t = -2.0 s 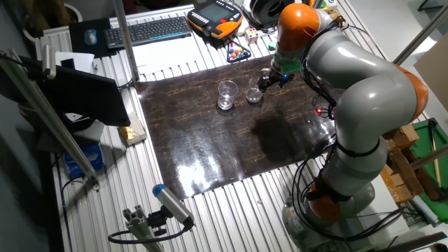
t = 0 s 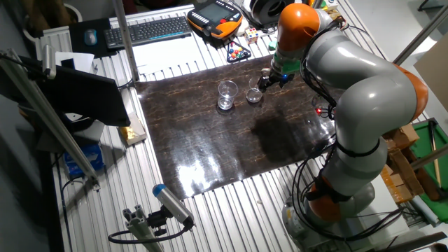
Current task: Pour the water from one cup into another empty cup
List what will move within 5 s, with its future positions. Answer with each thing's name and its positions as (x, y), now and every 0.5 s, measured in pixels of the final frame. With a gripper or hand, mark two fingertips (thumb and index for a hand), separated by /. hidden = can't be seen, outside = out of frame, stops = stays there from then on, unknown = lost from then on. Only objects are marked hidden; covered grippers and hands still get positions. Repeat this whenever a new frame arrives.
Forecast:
gripper: (261, 91)/(279, 86) (261, 91)/(279, 86) (261, 91)/(279, 86) (263, 91)/(275, 89) (267, 91)/(271, 90) (269, 90)/(269, 90) (269, 90)/(269, 90) (269, 90)/(269, 90) (268, 91)/(268, 91) (265, 92)/(265, 92) (262, 89)/(262, 89)

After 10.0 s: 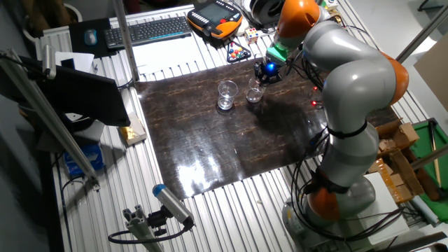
gripper: (258, 85)/(258, 85) (258, 85)/(258, 85) (256, 84)/(256, 84) (257, 85)/(257, 85) (257, 85)/(257, 85) (255, 83)/(255, 83) (253, 82)/(253, 82) (248, 79)/(248, 79) (247, 78)/(247, 78) stops

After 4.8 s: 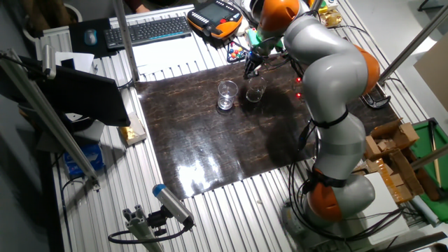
human hand: (149, 11)/(145, 14) (162, 8)/(157, 11) outside outside outside outside outside outside outside outside outside

